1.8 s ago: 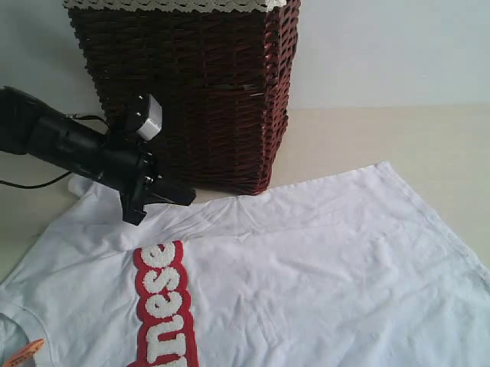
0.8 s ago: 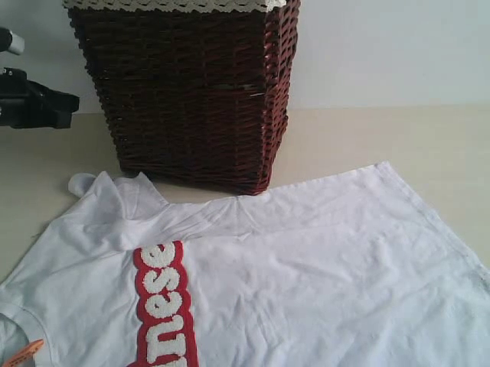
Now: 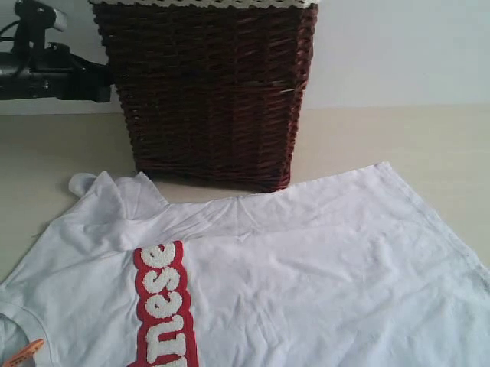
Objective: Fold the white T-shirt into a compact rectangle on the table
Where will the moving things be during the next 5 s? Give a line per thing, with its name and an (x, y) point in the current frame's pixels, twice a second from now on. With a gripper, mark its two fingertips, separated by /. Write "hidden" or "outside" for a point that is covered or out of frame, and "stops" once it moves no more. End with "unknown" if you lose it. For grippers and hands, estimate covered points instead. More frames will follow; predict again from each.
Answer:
white T-shirt with red lettering: (253, 279) (253, 279) (253, 279) (253, 279) (253, 278) (253, 277) (253, 277) (253, 275) (249, 269) stops
dark brown wicker basket: (209, 90) (232, 90) (256, 89) (274, 89) stops
robot's left gripper: (122, 75)/(122, 75) (171, 84)/(171, 85) (137, 139)/(137, 139) (145, 189)/(145, 189) (152, 197)/(152, 197) (150, 160)/(150, 160) (121, 182)/(121, 182) (93, 238)/(93, 239) (95, 222)/(95, 222) (157, 155)/(158, 155) (158, 175)/(159, 175)

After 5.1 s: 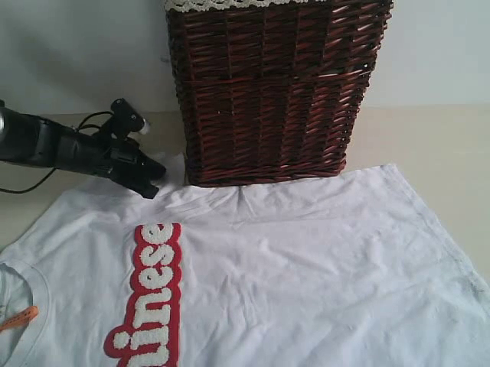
white T-shirt with red lettering: (249, 269) (249, 269) (249, 269) (249, 269) (244, 269) (240, 270) stops
robot's left gripper: (163, 174)/(164, 174) (118, 128)/(119, 128) (129, 168)/(129, 168) (110, 188)/(110, 188) (99, 190)/(100, 190) (84, 186)/(84, 186) (76, 149)/(85, 154) outside outside (1, 303)/outside (1, 272)/outside

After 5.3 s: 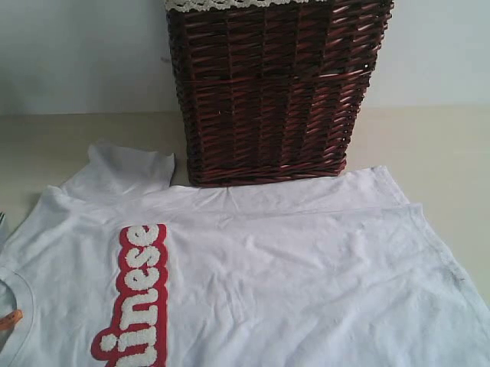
robot's left gripper: outside outside outside (0, 313)/outside stops
robot's right gripper: outside outside outside outside outside outside outside outside (422, 142)/(435, 136) (455, 255)/(445, 241) (457, 286)/(406, 218)

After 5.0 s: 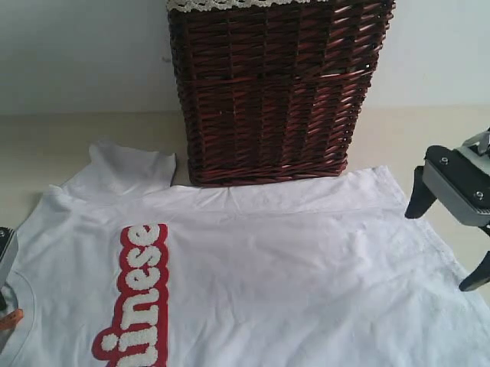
white T-shirt with red lettering: (238, 270) (238, 270) (238, 270) (242, 270) (249, 273) (250, 273) (250, 273) (250, 273) (249, 274) stops
robot's left gripper: (2, 312)/outside (2, 312)/outside (2, 312)/outside (2, 312)/outside (2, 312)/outside (2, 312)/outside (2, 312)/outside (2, 312)/outside (0, 315)/outside outside outside
robot's right gripper: (457, 286)/(406, 218) (467, 303)/(433, 241) (465, 310)/(426, 248) (459, 290)/(443, 266) (473, 291)/(470, 287) (466, 289)/(464, 285) stops

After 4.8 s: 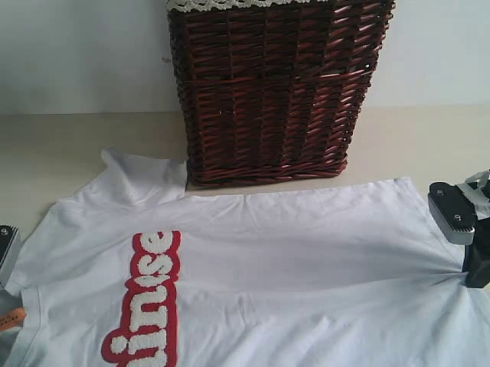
white T-shirt with red lettering: (248, 276) (247, 276) (245, 276) (244, 276) (243, 267) (234, 219) (225, 172) (234, 99) (218, 271) (199, 361) (225, 315)
robot's right gripper: (465, 289)/(463, 285) (465, 289)/(463, 285) (444, 284)/(442, 280) (430, 281)/(429, 278) (450, 289)/(448, 285) (485, 206)/(483, 201) outside outside outside outside outside

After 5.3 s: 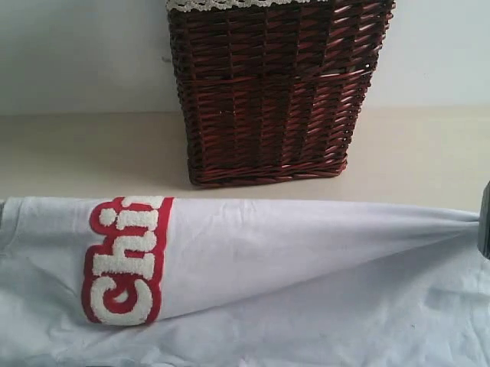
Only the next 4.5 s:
white T-shirt with red lettering: (241, 287) (213, 284) (213, 284) (213, 284) (213, 284) (213, 284) (213, 284) (213, 284) (213, 284) (225, 284)
robot's right gripper: outside outside outside outside outside outside outside outside (434, 272)/(434, 272) (386, 280)/(386, 280)

